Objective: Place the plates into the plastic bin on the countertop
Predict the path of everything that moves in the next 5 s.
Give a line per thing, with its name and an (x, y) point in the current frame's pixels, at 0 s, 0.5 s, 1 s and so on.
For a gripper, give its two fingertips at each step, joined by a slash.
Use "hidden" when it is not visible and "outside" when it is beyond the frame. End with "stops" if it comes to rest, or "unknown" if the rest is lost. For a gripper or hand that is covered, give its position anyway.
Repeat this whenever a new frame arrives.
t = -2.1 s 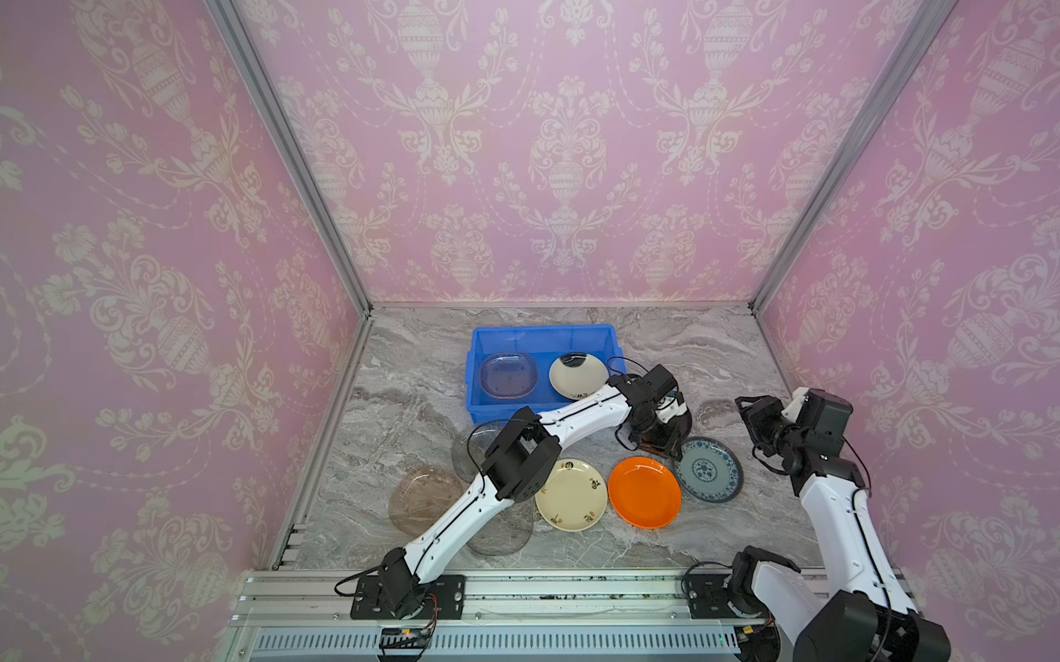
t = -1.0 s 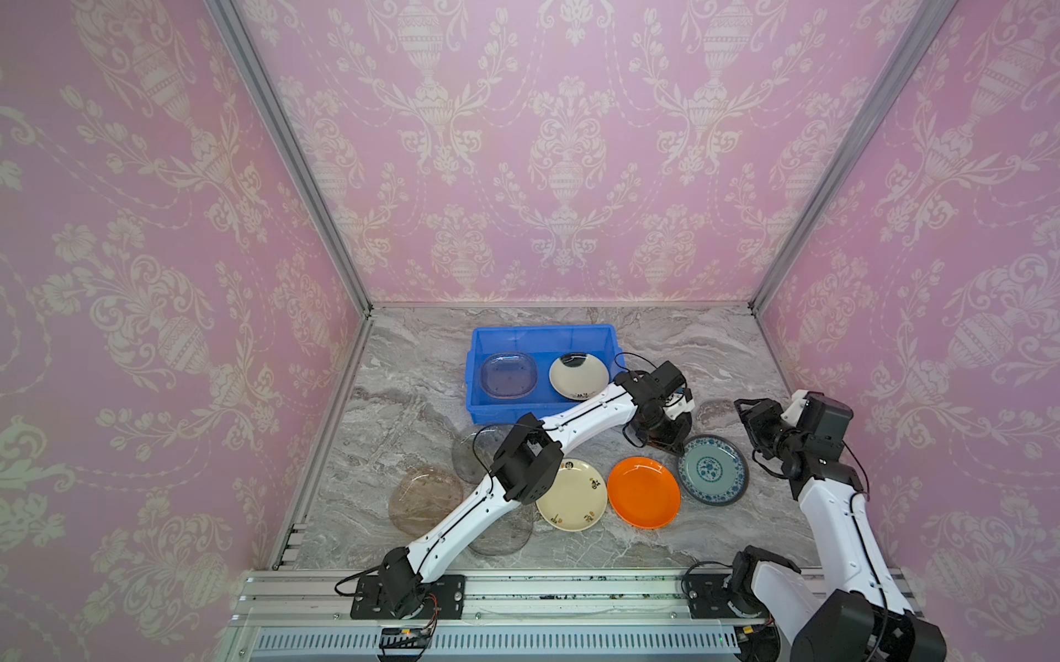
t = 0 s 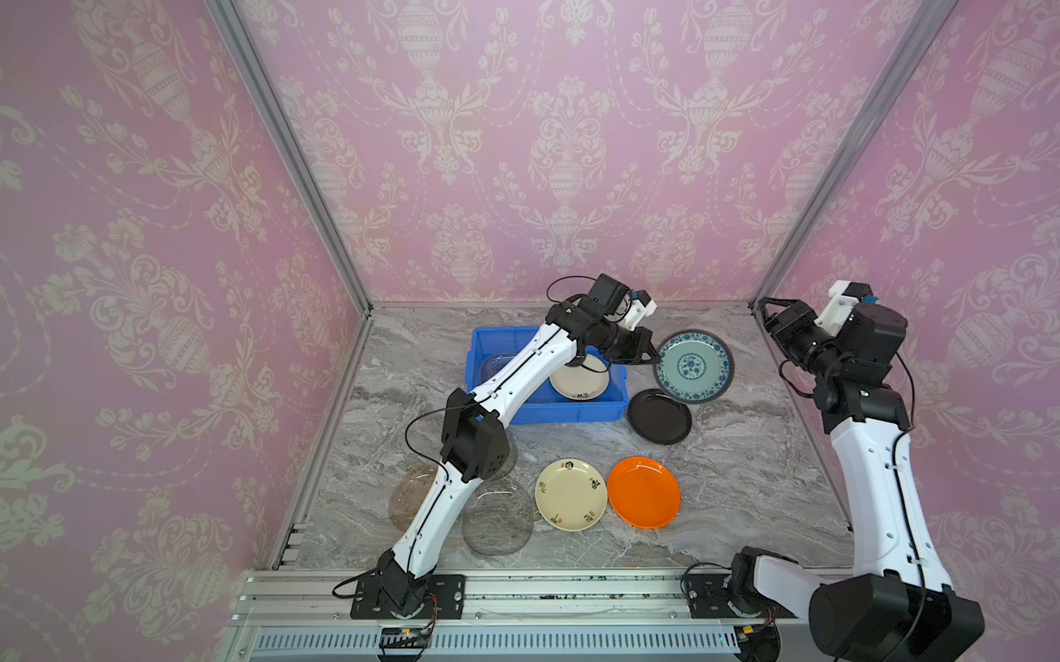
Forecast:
blue patterned plate: (692, 366) (602, 353) (586, 345) (584, 349) (578, 366) (578, 374) stops
robot's left gripper: (656, 360)/(658, 360) (572, 353)/(573, 353) (557, 347)/(558, 347) (552, 352)/(553, 351) (549, 368)/(550, 367) (553, 375)/(554, 375) (551, 369)/(562, 366) (551, 360)/(568, 357) (551, 371)/(569, 369) (540, 349)/(575, 349) (521, 298)/(560, 298)
robot's right gripper: (762, 300)/(772, 315) (655, 309)/(664, 319) (624, 302)/(632, 310) (612, 328)/(619, 334) (612, 328)/(619, 334) (612, 328)/(619, 334) (611, 328)/(619, 335) (611, 332)/(620, 339) (612, 336)/(621, 343) (614, 331)/(623, 338) (588, 324)/(600, 328)

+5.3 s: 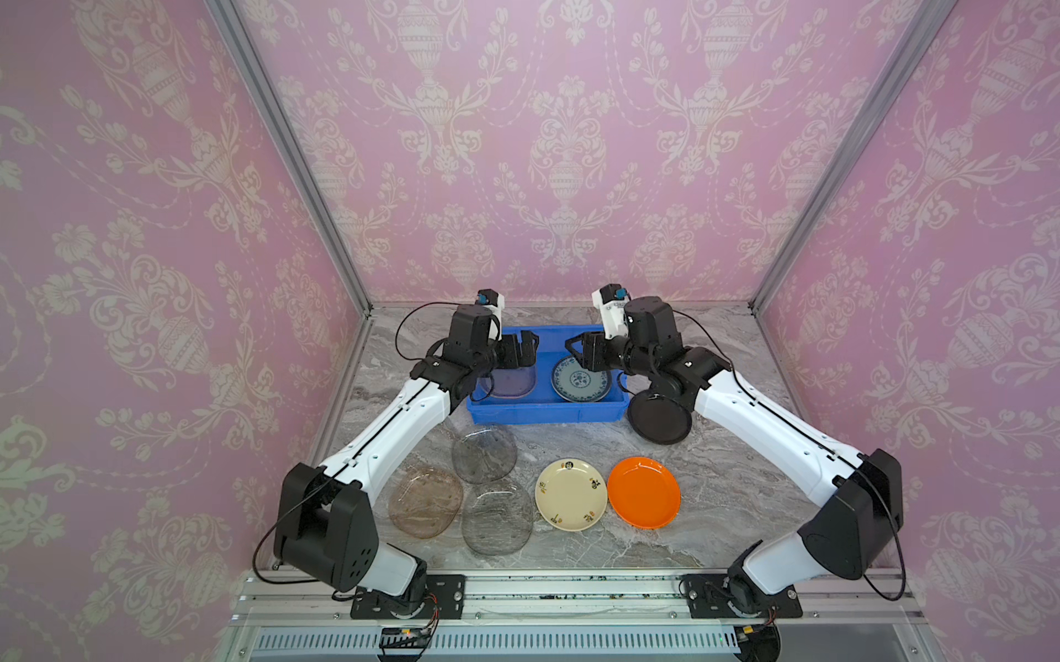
black plate: (659, 415) (659, 415) (659, 415) (659, 415) (659, 415) (659, 415) (659, 415) (660, 416) (662, 397) (666, 338) (588, 349)
robot's left gripper: (498, 341)/(537, 339) (474, 360)/(516, 362) (464, 399)/(507, 401) (477, 438)/(512, 431) (494, 415)/(527, 408) (500, 404)/(532, 398) (501, 405)/(533, 398) (502, 403)/(533, 397) (502, 394)/(534, 388) (526, 360)/(547, 356) (547, 332)/(563, 329)
robot's right gripper: (567, 343)/(582, 341) (542, 379)/(578, 360) (536, 409)/(558, 398) (558, 434)/(570, 433) (670, 410)/(683, 419) (684, 434)/(692, 446) (681, 427)/(687, 436) (682, 430)/(684, 434) (699, 430)/(699, 431) (696, 352)/(697, 353) (616, 355)/(617, 355)

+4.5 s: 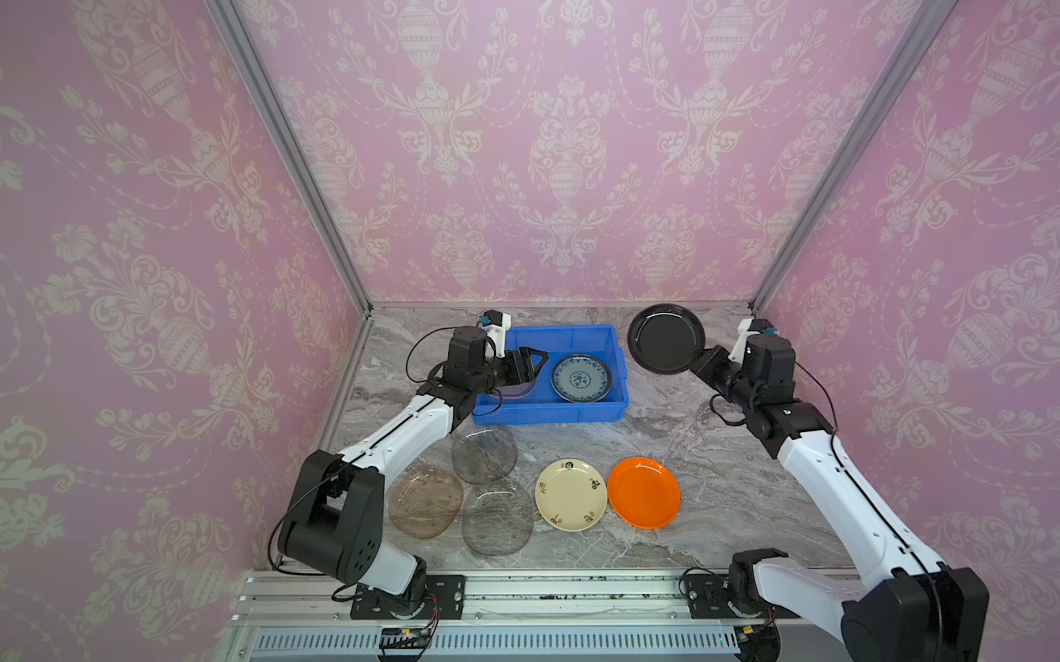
black plate: (666, 338) (588, 349) (579, 344) (573, 341) (573, 360) (576, 371) stops
robot's left gripper: (526, 360)/(547, 356) (547, 332)/(563, 329) (547, 335)/(558, 332) (549, 335)/(550, 335) (550, 341)/(551, 341) (557, 365)/(559, 364) (560, 363)/(563, 362) (556, 368)/(571, 366) (552, 366)/(577, 367) (553, 359)/(581, 361) (553, 354)/(583, 358)
robot's right gripper: (696, 352)/(697, 353) (616, 355)/(617, 355) (603, 351)/(604, 351) (600, 350)/(601, 351) (624, 333)/(635, 340) (631, 343)/(642, 351) stops

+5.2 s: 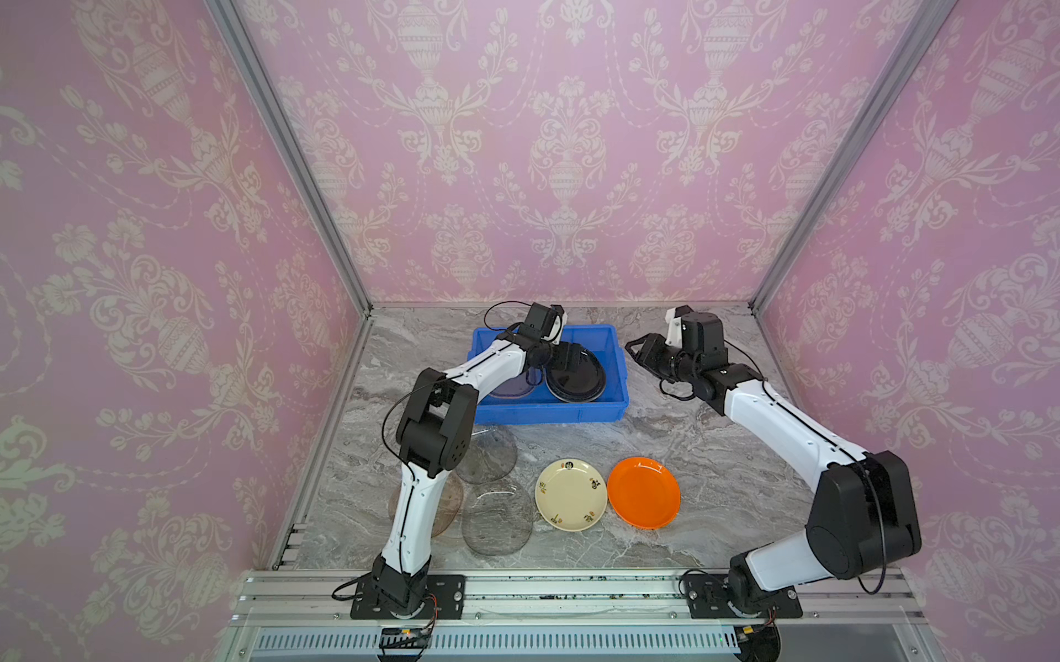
orange plate: (644, 492) (644, 492) (644, 492) (644, 492) (644, 492) (644, 492) (644, 492) (644, 492) (642, 485) (667, 441) (681, 381)
robot's left gripper: (551, 356)/(581, 359) (548, 358)/(579, 365) (552, 347)/(583, 357) (554, 365)/(581, 373) (554, 352)/(588, 362) (563, 323)/(599, 331) (574, 345)/(606, 350) (575, 342)/(607, 347) (575, 343)/(607, 348) (572, 345)/(605, 349) (566, 350)/(599, 355)
robot's right gripper: (627, 345)/(637, 353) (630, 349)/(640, 356) (632, 357)/(644, 365) (632, 358)/(643, 365) (650, 388)/(661, 394) (673, 461)/(683, 468) (673, 498)/(681, 506) (667, 506)/(675, 513) (668, 501)/(670, 502) (696, 460)/(698, 460) (718, 396)/(719, 397)

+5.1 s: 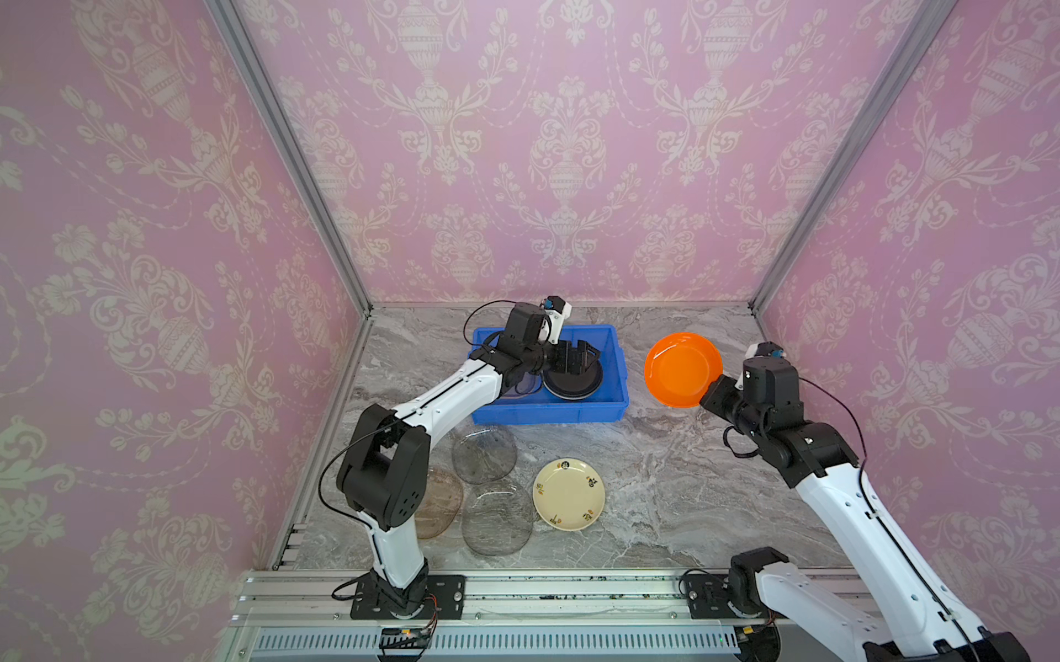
orange plate: (682, 369) (631, 343) (590, 341) (578, 340) (577, 352) (574, 360) (571, 367) stops
robot's left gripper: (565, 350)/(597, 354) (549, 347)/(576, 342) (554, 340)/(564, 337) (556, 340)/(557, 340) (556, 353)/(557, 352) (553, 362)/(555, 361) (546, 363)/(562, 358) (542, 364)/(567, 358) (547, 362)/(573, 358) stops
robot's right gripper: (712, 385)/(713, 386) (652, 355)/(654, 355) (617, 346)/(618, 347) (602, 339)/(612, 347) (624, 336)/(636, 347) (624, 338)/(636, 349) (624, 344)/(636, 354) (625, 349)/(637, 360) stops

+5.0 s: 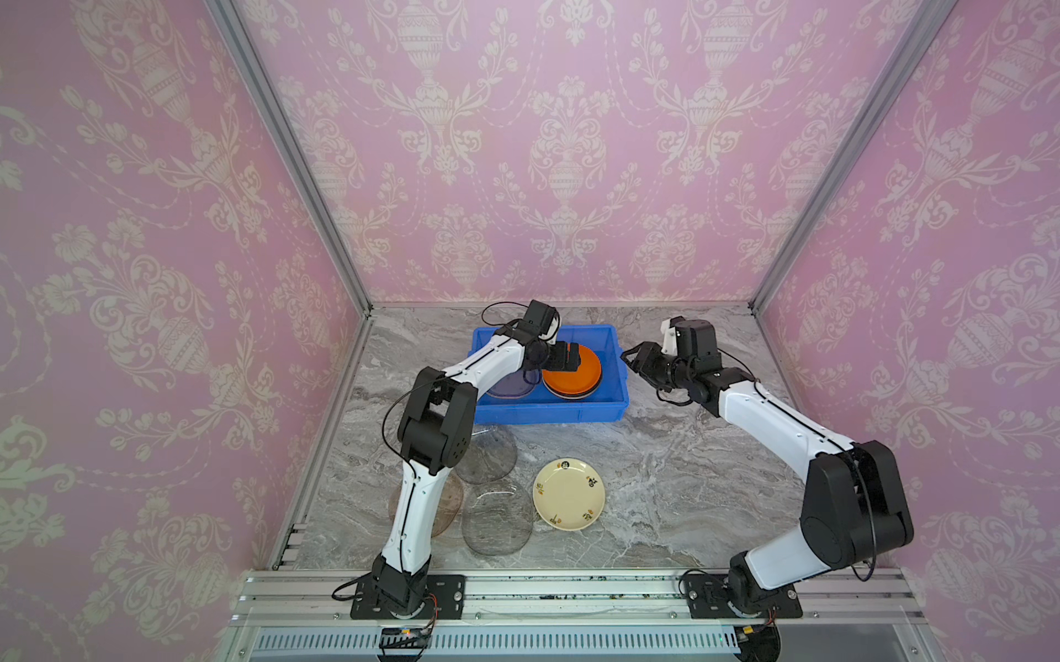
cream floral plate: (568, 495) (568, 495) (568, 495) (568, 495) (568, 495) (572, 493) (583, 488) (582, 445) (579, 411) (578, 381) (571, 357)
robot's left gripper: (545, 361)/(578, 361) (525, 310)/(564, 314) (511, 381)/(549, 385) (514, 417)/(549, 417) (517, 418)/(550, 418) (517, 418)/(550, 418) (519, 417)/(552, 417) (539, 406)/(559, 405) (551, 407)/(556, 407) (553, 376)/(555, 376) (547, 350)/(549, 350)
robot's right gripper: (622, 355)/(635, 365) (638, 356)/(653, 362) (625, 454)/(632, 455) (600, 482)/(607, 485) (598, 488)/(608, 492) (591, 488)/(594, 490) (612, 486)/(613, 486) (614, 437)/(615, 437) (608, 416)/(609, 416) (601, 382)/(614, 386) (627, 359)/(641, 366)

